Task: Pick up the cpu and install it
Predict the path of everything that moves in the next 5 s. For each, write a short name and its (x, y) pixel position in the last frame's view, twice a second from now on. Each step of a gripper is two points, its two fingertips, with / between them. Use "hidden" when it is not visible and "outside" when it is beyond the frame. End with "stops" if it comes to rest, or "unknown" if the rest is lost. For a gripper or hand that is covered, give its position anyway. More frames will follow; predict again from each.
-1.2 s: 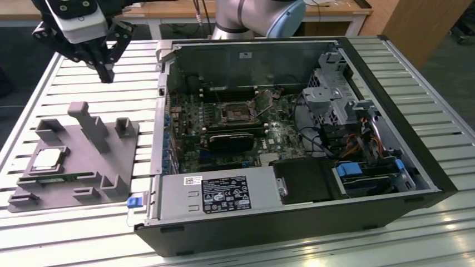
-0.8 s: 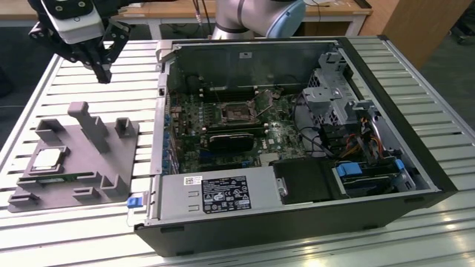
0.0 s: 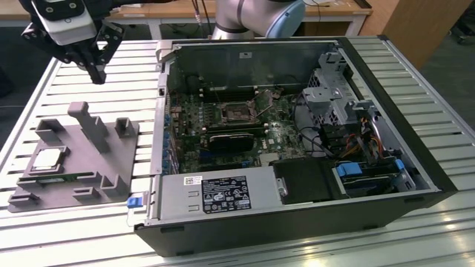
gripper: (104, 95)/(103, 95) (99, 96)/(99, 96) (92, 97)/(92, 97) (82, 98)/(82, 98) (73, 99)/(73, 99) (68, 100)/(67, 100) (61, 101)/(61, 101) (55, 102)/(55, 102) (49, 103)/(49, 103) (42, 105)/(42, 105) (34, 108)/(33, 108)

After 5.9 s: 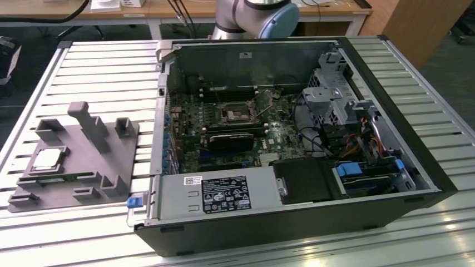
gripper: (14, 111)/(13, 111) (5, 112)/(4, 112) outside outside outside outside outside outside outside outside outside

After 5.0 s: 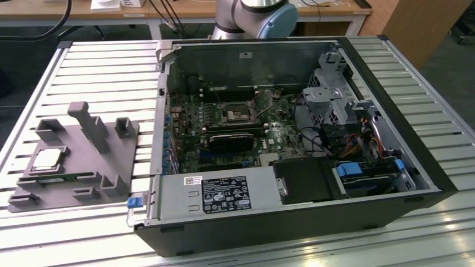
gripper: outside outside outside (2, 128)/(1, 128) (8, 130)/outside (18, 132)/outside (27, 134)/outside (32, 136)/outside (34, 138)/outside (36, 140)/(0, 142) (38, 142)/(3, 144)

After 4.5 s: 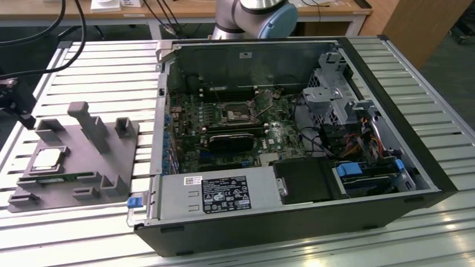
gripper: (36, 140)/(0, 142) (38, 142)/(3, 144) (39, 144)/(5, 146) (42, 147)/(7, 149) (44, 149)/(10, 152) (45, 150)/(12, 153) (48, 153)/(15, 156) (50, 155)/(18, 158) (53, 157)/(21, 160) (55, 159)/(23, 162) (57, 162)/(26, 165)

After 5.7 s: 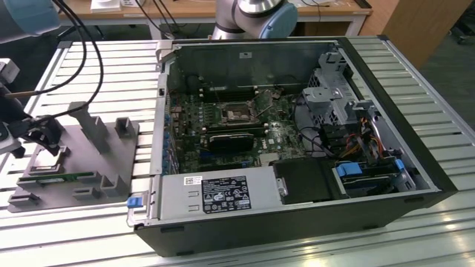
gripper: (60, 164)/(30, 167) (62, 166)/(32, 169) (63, 167)/(33, 170) (65, 168)/(35, 171) (66, 168)/(36, 171) (63, 169)/(41, 172) stops

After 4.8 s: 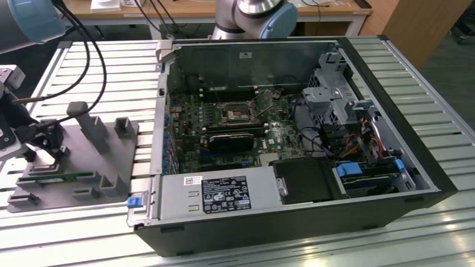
silver square CPU: (46, 157) (44, 155) (42, 154) (41, 154) (40, 153) (40, 152) (39, 151) stops
gripper: (62, 168)/(41, 170) (61, 167)/(39, 169) (59, 165)/(37, 168) (59, 165)/(37, 167) (58, 164)/(36, 167) (58, 164)/(36, 166) stops

